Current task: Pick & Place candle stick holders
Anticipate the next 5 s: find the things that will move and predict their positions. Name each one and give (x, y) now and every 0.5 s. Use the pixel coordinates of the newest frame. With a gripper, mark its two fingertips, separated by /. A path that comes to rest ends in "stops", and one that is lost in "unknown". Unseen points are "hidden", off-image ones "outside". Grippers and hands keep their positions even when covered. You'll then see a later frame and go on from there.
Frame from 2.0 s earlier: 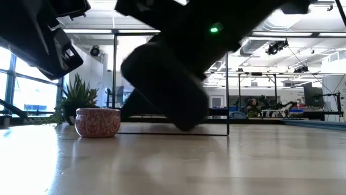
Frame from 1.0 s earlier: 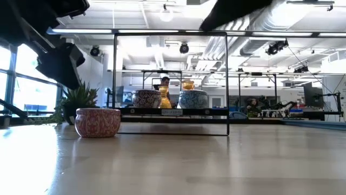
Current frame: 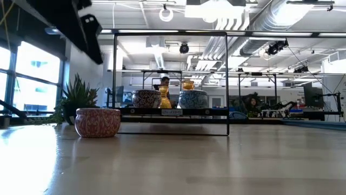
red patterned ceramic holder: (98, 123) (98, 123) (98, 123) (98, 123) (98, 123) (99, 123) (100, 123) (62, 103) (58, 37) (93, 13) (129, 35)
robot's left gripper: (101, 57)/(86, 42) (97, 95)/(83, 93) (106, 100)/(93, 100) (100, 121)/(85, 128) (105, 119)/(93, 127) (102, 120)/(92, 127) (104, 124)/(97, 130) (66, 113)/(49, 120) (53, 46)/(41, 47) outside (144, 26)/(149, 23)

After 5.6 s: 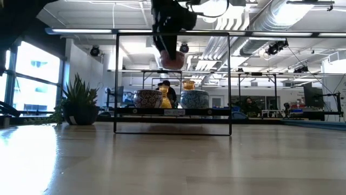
red patterned ceramic holder: (172, 60) (171, 84) (171, 97) (170, 101) stops
robot's left gripper: (167, 62)/(171, 58) (164, 85)/(168, 81) (165, 97)/(169, 93) (164, 94)/(168, 87) (164, 2)/outside outside outside outside outside (32, 23)/(32, 23) (47, 20)/(47, 20)
robot's right gripper: outside outside outside outside outside outside outside outside outside outside (308, 8)/(308, 8)

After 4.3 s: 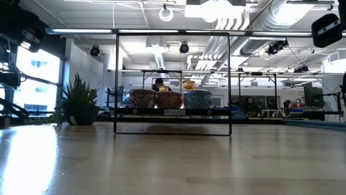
robot's left gripper: (34, 12)/(34, 12) (37, 17)/(37, 17) (64, 27)/(64, 27) (79, 36)/(79, 36) (86, 49)/(86, 49) stops
robot's right gripper: outside (319, 4)/(319, 4) (295, 18)/(295, 18) (285, 27)/(285, 27) (269, 48)/(269, 48) stops

